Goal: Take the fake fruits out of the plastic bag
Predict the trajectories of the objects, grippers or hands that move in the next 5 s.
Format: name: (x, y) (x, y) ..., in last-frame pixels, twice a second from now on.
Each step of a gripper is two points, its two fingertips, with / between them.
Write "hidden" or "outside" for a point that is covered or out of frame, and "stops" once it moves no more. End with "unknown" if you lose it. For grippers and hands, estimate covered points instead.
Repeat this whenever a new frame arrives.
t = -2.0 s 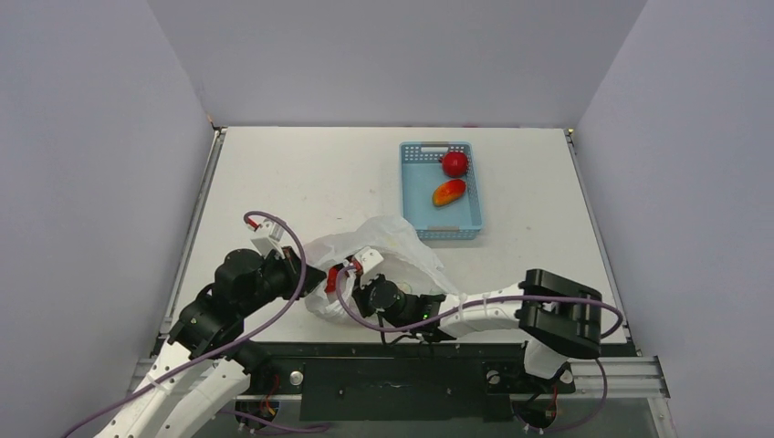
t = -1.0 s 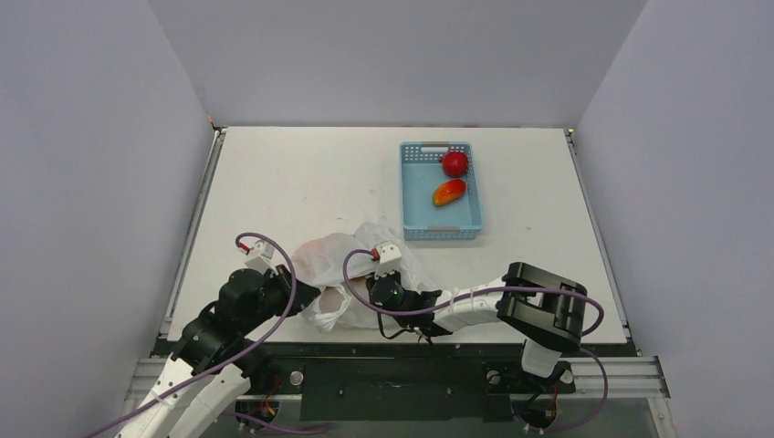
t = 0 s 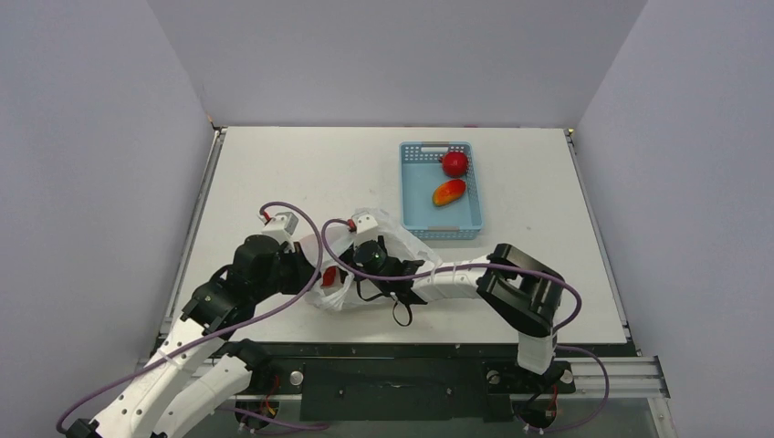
brown kiwi: hidden hidden hidden hidden (371, 235) hidden (450, 207) (443, 214) stops
red-orange pear: (330, 276) (324, 273) (319, 271) stops
robot's left gripper: (318, 273)/(320, 273) (317, 274)/(319, 274) (295, 267)/(297, 267) (291, 259)/(293, 260) (290, 259)/(293, 260) (293, 261)/(295, 261) stops
robot's right gripper: (339, 263)/(363, 252) (336, 264)/(357, 253) (326, 263)/(347, 250) (336, 259)/(356, 245) (370, 232)/(390, 217) (437, 174)/(462, 177) (440, 204)/(464, 206) (434, 203)/(467, 206) (413, 192)/(446, 188) (353, 277)/(366, 268) (337, 279)/(344, 275)

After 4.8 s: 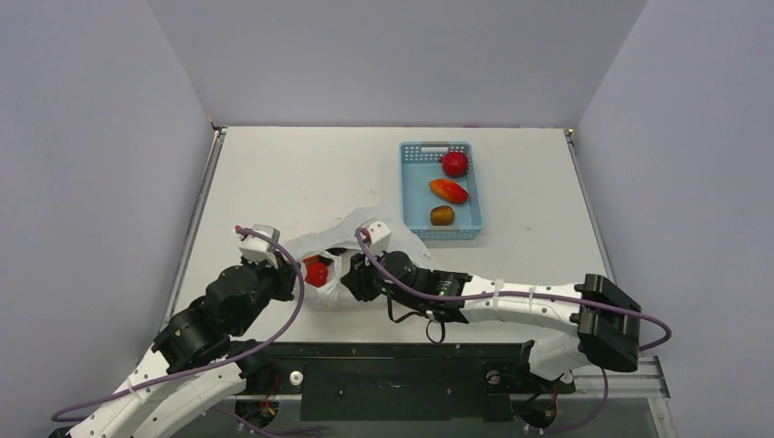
red-orange pear: (316, 271) hidden hidden hidden hidden hidden hidden (397, 221) (460, 174) hidden (457, 219)
robot's right gripper: (342, 280)/(349, 275) (312, 281)/(334, 270) (293, 278)/(321, 264) (301, 275)/(319, 268) (309, 261)/(329, 253) (334, 263)/(353, 255) (346, 264)/(364, 254) (389, 230)/(410, 222) (453, 177)/(476, 181) (465, 199)/(484, 204) (454, 199)/(480, 207)

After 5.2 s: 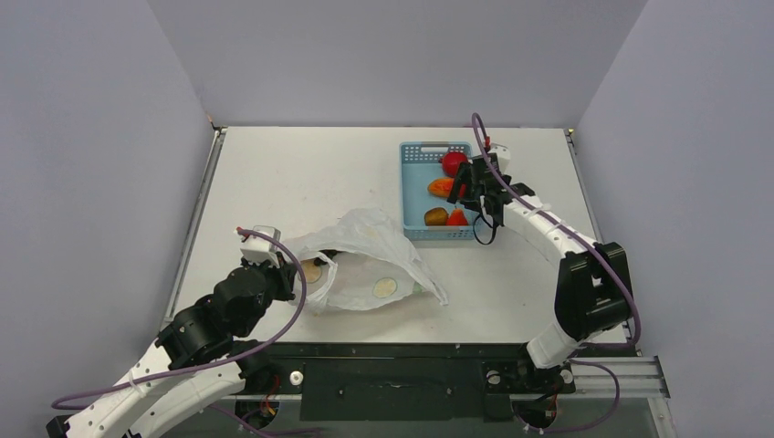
white plastic bag: (362, 263) (362, 263) (361, 264) (360, 265) (364, 264) (363, 261) (361, 255) (352, 249) (349, 246) (356, 250) (362, 253)
dark grape bunch: (327, 254) (327, 254) (327, 254) (327, 254) (329, 254) (339, 255) hidden hidden hidden hidden (353, 255)
robot's left gripper: (294, 263)/(297, 263) (296, 264)/(299, 264) (307, 268)/(309, 269) (310, 271)/(313, 271) (312, 272)/(314, 273) (316, 275)/(318, 276) (320, 277)/(322, 278) (319, 277)/(321, 278) (320, 277)/(322, 278) (315, 273)/(317, 274) (309, 271)/(311, 272)
robot's right gripper: (453, 198)/(481, 205) (434, 202)/(463, 204) (391, 238)/(414, 231) (352, 274)/(357, 271) (337, 282)/(342, 279) (331, 261)/(341, 258) (314, 240)/(344, 236) (316, 236)/(340, 235) (331, 232)/(333, 231) (346, 238)/(349, 237) (350, 256)/(352, 255)

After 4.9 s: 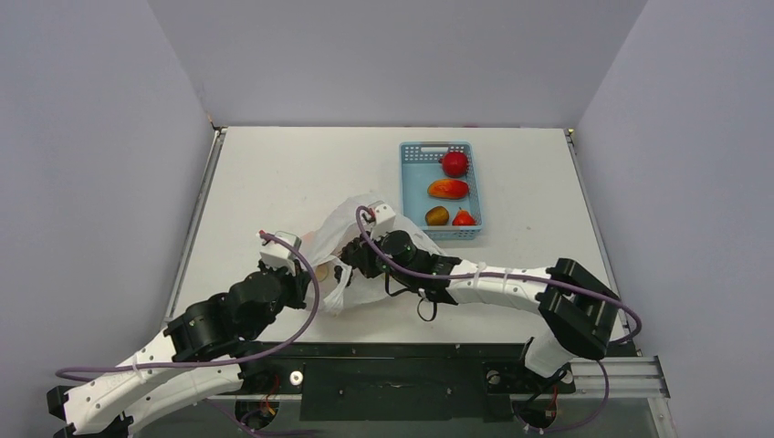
dark grape bunch: (352, 255) (358, 256) (401, 230) (424, 199) (444, 171) (438, 177) (430, 187) (422, 197) stops
robot's left gripper: (309, 271)/(312, 272) (306, 270)/(308, 271) (302, 270)/(305, 270) (303, 270)/(306, 271) (304, 271)/(306, 271) (305, 272)/(307, 272) (305, 272)/(308, 272) (305, 272)/(307, 272) (306, 272)/(309, 272) (329, 273)/(330, 274) (319, 281)/(320, 280)
robot's right gripper: (350, 256)/(353, 255) (358, 251)/(361, 249) (405, 222)/(407, 220) (446, 155)/(450, 155) (452, 154)/(456, 155) (423, 166)/(440, 169) (416, 171)/(437, 173) (384, 223)/(408, 215) (356, 286)/(364, 279) (339, 273)/(351, 266) (311, 279)/(336, 265)

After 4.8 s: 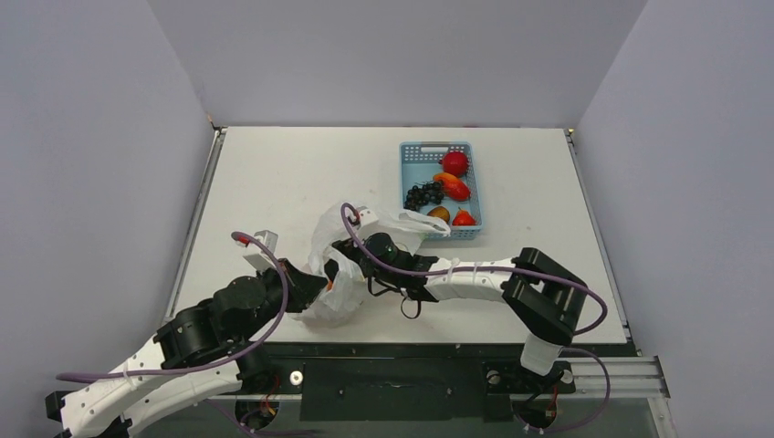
white plastic bag: (358, 259) (356, 263) (358, 267) (347, 279) (345, 287) (333, 282) (324, 274) (328, 270) (321, 273) (317, 270) (314, 267)
robot's left gripper: (324, 278)/(326, 278) (323, 285)/(324, 284) (378, 264)/(380, 264) (337, 300)/(339, 300) (331, 309)/(333, 308) (314, 317)/(316, 315) (335, 292)/(337, 291) (341, 300)/(342, 300) (317, 307)/(318, 306) (290, 272)/(304, 269) (263, 247)/(277, 242)
robot's right gripper: (322, 270)/(344, 259) (300, 293)/(324, 276) (329, 268)/(354, 255) (331, 301)/(356, 277) (334, 303)/(357, 283) (356, 258)/(360, 256) (352, 278)/(359, 273) (359, 280)/(370, 274) (337, 279)/(351, 270) (316, 281)/(334, 269) (311, 270)/(331, 259)

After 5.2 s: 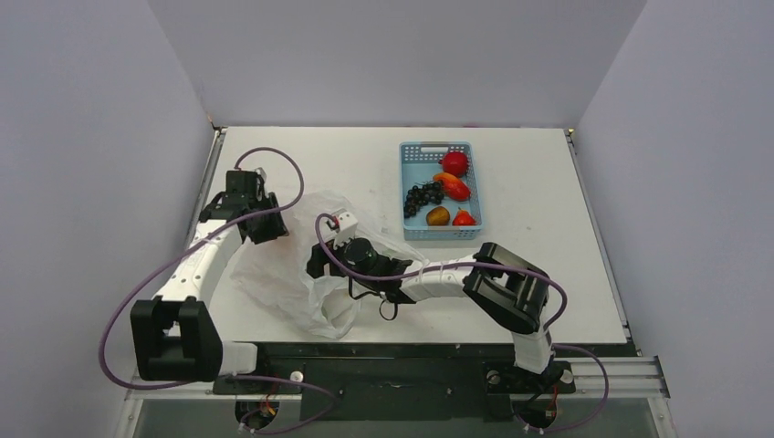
white plastic bag: (312, 265) (311, 263) (319, 261) (326, 253) (325, 249) (324, 253) (328, 258) (333, 261) (321, 259) (294, 253) (267, 246)
round orange fruit: hidden (283, 242) hidden hidden hidden (330, 230) (380, 222) (428, 202) (448, 193) stops
robot's left gripper: (275, 236)/(286, 232) (292, 242)/(299, 239) (303, 251)/(309, 249) (305, 252)/(310, 250) (305, 252)/(310, 250) (302, 250)/(307, 248) (293, 248)/(307, 244) (281, 202)/(305, 195) (372, 251)/(394, 250) (331, 239)/(352, 230) (308, 205)/(331, 196)
robot's right gripper: (304, 267)/(325, 255) (298, 269)/(322, 255) (309, 256)/(338, 245) (307, 239)/(337, 231) (312, 235)/(330, 230) (323, 235)/(341, 228) (376, 242)/(395, 234) (429, 201)/(450, 199) (455, 194)/(477, 194) (456, 195)/(478, 196) (444, 199)/(465, 200)

